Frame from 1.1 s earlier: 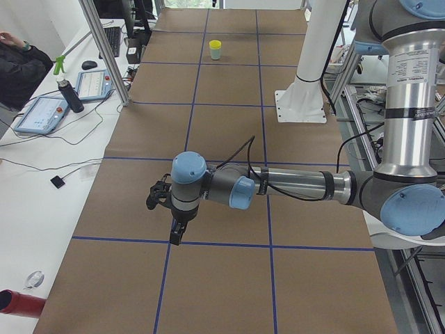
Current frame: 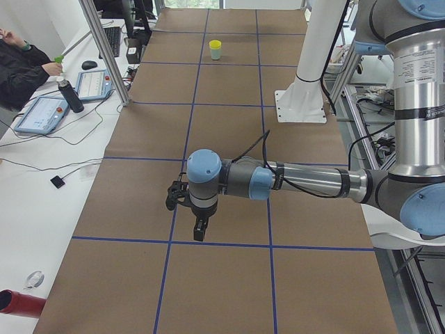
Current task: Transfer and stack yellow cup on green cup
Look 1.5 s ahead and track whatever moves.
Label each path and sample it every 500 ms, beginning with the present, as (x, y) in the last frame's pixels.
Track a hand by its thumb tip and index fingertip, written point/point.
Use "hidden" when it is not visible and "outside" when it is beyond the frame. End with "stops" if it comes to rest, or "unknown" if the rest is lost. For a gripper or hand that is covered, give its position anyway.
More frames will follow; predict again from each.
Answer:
reacher stick with green handle: (78, 43) (71, 42) (62, 40) (33, 37)
human hand on the left: (3, 37)/(0, 31) (12, 38)/(10, 32) (21, 38)/(18, 34) (25, 38)/(19, 36)
human hand on the right: (60, 65)/(63, 68) (57, 67)/(59, 70) (53, 68)/(56, 71) (43, 62)/(48, 66)

